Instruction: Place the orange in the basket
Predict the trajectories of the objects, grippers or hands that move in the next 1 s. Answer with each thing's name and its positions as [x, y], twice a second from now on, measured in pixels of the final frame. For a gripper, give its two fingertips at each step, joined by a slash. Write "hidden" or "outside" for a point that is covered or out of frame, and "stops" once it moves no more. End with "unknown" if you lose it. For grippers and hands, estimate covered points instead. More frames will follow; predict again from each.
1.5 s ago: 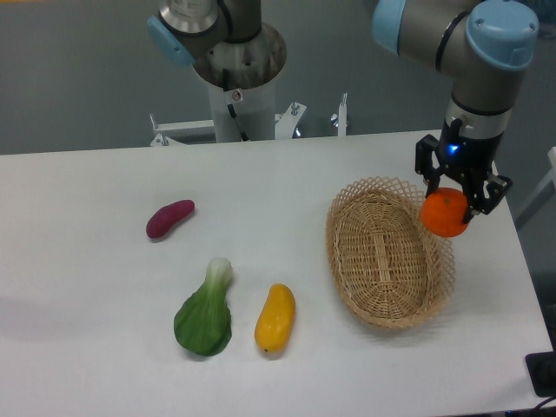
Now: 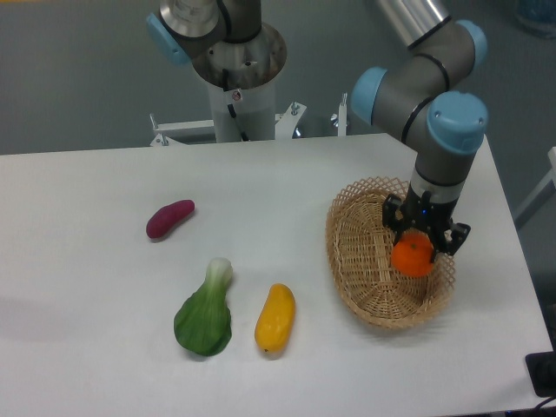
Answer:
orange: [413, 255] [402, 265] [397, 272]
black robot gripper: [396, 246]/[432, 259] [387, 251]/[429, 266] [385, 248]/[437, 268]

